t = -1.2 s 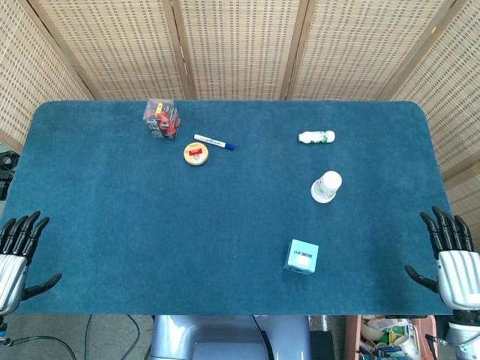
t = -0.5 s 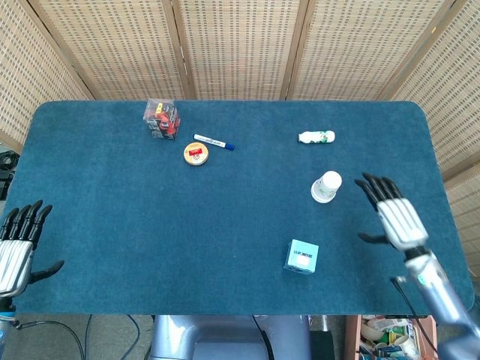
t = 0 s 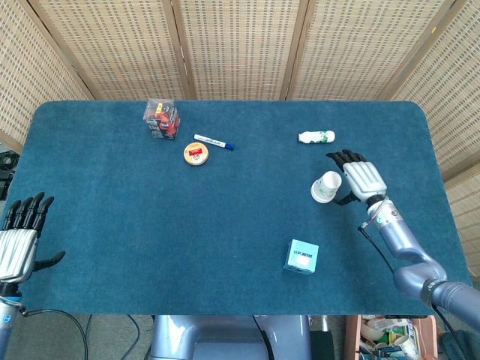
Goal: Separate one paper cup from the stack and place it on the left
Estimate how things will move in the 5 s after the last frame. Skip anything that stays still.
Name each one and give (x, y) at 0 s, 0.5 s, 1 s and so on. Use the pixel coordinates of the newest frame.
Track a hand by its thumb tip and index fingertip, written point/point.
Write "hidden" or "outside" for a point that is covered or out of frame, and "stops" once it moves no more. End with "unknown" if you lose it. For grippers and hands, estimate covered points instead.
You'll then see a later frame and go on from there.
stack of white paper cups: (326, 187) (325, 187) (320, 185) (284, 185) (249, 189) (240, 191) (241, 193) (241, 193) (242, 193) (263, 181) (293, 176)
single white paper cup: (325, 188) (325, 188) (319, 187) (281, 186) (246, 189) (237, 192) (238, 193) (238, 194) (239, 193) (222, 189) (192, 184)
left robot hand: (65, 253)/(53, 197) (68, 250)/(58, 196) (73, 247)/(65, 192) (127, 218)/(127, 171) (194, 201)/(199, 171) (216, 199)/(218, 181) (217, 197)/(221, 181) (218, 196)/(223, 183) (219, 196)/(224, 183) (202, 193)/(206, 180) (173, 187)/(178, 175)
right robot hand: (335, 202)/(327, 155) (325, 197)/(319, 168) (319, 192)/(318, 170) (286, 190)/(287, 169) (253, 191)/(255, 171) (244, 192)/(246, 173) (245, 193)/(246, 174) (245, 193)/(247, 175) (247, 193)/(248, 175) (266, 182)/(269, 164) (293, 179)/(296, 161)

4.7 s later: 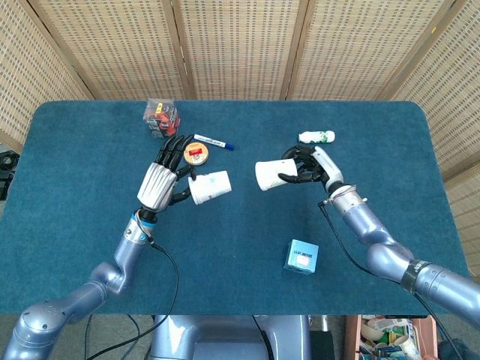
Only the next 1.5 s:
stack of white paper cups: (276, 173) (304, 178) (318, 183) (323, 187)
single white paper cup: (210, 187) (180, 182) (157, 196) (151, 199)
left robot hand: (191, 192)/(194, 178) (162, 184)/(167, 173) (146, 196)/(161, 170) (123, 198)/(135, 153)
right robot hand: (278, 175)/(282, 157) (302, 182)/(305, 164) (325, 196)/(315, 158) (351, 210)/(343, 161)

